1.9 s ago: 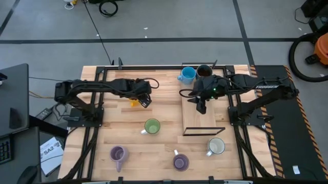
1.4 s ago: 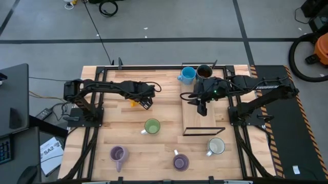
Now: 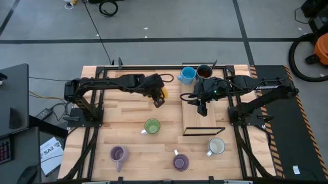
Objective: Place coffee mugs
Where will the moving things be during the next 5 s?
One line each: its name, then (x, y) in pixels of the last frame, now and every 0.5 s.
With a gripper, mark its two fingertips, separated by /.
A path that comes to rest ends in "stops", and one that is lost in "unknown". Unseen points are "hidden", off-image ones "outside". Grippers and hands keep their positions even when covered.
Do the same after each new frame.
yellow mug: (160, 94) (178, 91) (183, 91) (188, 91) (188, 91) stops
robot's left gripper: (161, 94)/(162, 95) (179, 91)/(179, 92) (187, 92)/(187, 93) (189, 93)/(189, 94) (188, 94)/(188, 95) (189, 92)/(190, 94) (190, 92)/(191, 94) (192, 90)/(192, 93) (187, 90)/(188, 95) (172, 105)/(172, 110) (168, 117)/(167, 122)
robot's right gripper: (188, 103)/(188, 98) (196, 99)/(196, 94) (200, 98)/(200, 93) (199, 98)/(199, 93) (198, 99)/(198, 93) (198, 99)/(198, 93) (198, 99)/(198, 93) (198, 99)/(198, 94) (202, 112)/(201, 107) (211, 137)/(209, 132) (219, 161)/(218, 156)

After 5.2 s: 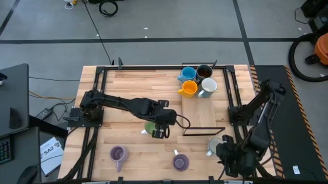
pale grey patterned mug: (216, 147) (216, 147) (216, 147) (216, 147) (216, 147) (217, 149) (213, 142) (203, 123) (209, 107) (215, 102) (214, 103)
robot's left gripper: (168, 119)/(167, 124) (170, 119)/(170, 124) (170, 119)/(170, 124) (170, 119)/(170, 124) (164, 118)/(163, 123) (138, 114)/(139, 119) (129, 118)/(130, 123) stops
robot's right gripper: (218, 163)/(218, 157) (218, 158)/(218, 152) (217, 157)/(217, 151) (216, 155)/(217, 151) (217, 155)/(217, 154) (218, 159)/(218, 159) (219, 155)/(219, 155) (208, 137)/(208, 137) (212, 110)/(212, 110) (216, 109)/(216, 109) (213, 109)/(213, 108)

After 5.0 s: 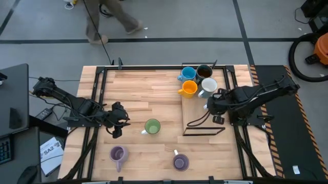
robot's right gripper: (213, 109)/(213, 108) (212, 108)/(212, 107) (209, 108)/(209, 108) (209, 109)/(210, 107) (209, 110)/(210, 106) (209, 113)/(210, 108) (208, 111)/(209, 107) (194, 113)/(193, 108) (190, 148)/(189, 144) (191, 170)/(192, 166) (192, 166)/(196, 163)

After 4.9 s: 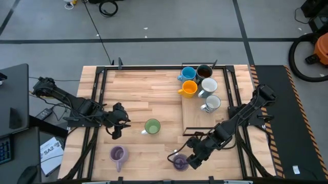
purple mug with white handle: (180, 162) (180, 162) (180, 162) (181, 163) (181, 165) (183, 163) (193, 149) (203, 135) (211, 124) (219, 115) (217, 117)
robot's right gripper: (192, 167)/(195, 164) (189, 160)/(193, 158) (186, 162)/(190, 160) (186, 164)/(190, 162) (188, 163)/(189, 162) (189, 164)/(189, 164) (195, 163)/(195, 163) (206, 135)/(206, 135) (218, 115)/(218, 115) (226, 110)/(226, 110) (221, 111)/(221, 111)

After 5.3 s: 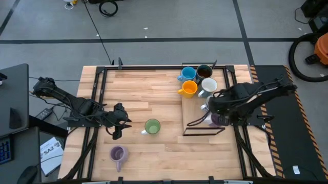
purple mug with white handle: (216, 118) (213, 119) (211, 120) stops
robot's left gripper: (132, 122)/(132, 126) (132, 122)/(132, 126) (132, 122)/(132, 126) (132, 122)/(132, 127) (132, 122)/(132, 127) (132, 122)/(132, 127) (132, 122)/(132, 127) (132, 122)/(132, 127) (139, 119)/(139, 123) (146, 112)/(147, 116) (148, 116)/(149, 120)
robot's right gripper: (219, 113)/(219, 112) (215, 113)/(215, 113) (213, 115)/(213, 114) (211, 116)/(211, 115) (211, 116)/(211, 115) (211, 117)/(211, 114) (211, 117)/(211, 113) (211, 113)/(211, 110) (209, 112)/(210, 108) (206, 112)/(206, 109) (206, 112)/(206, 109)

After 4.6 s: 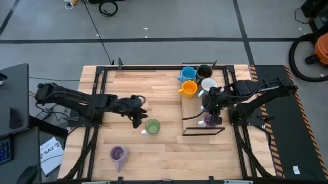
green mug with white handle: (152, 127) (152, 127) (150, 127) (149, 129) (157, 125) (175, 115) (186, 107) (186, 106) (186, 105) stops
robot's left gripper: (147, 113)/(148, 116) (148, 117)/(149, 121) (147, 121)/(148, 125) (148, 123)/(148, 124) (155, 121)/(155, 121) (175, 107)/(175, 108) (185, 101)/(186, 102) (184, 98)/(185, 99) stops
robot's right gripper: (206, 112)/(206, 109) (206, 112)/(206, 109) (205, 112)/(205, 109) (204, 112)/(204, 109) (205, 112)/(205, 109) (208, 106)/(208, 103) stops

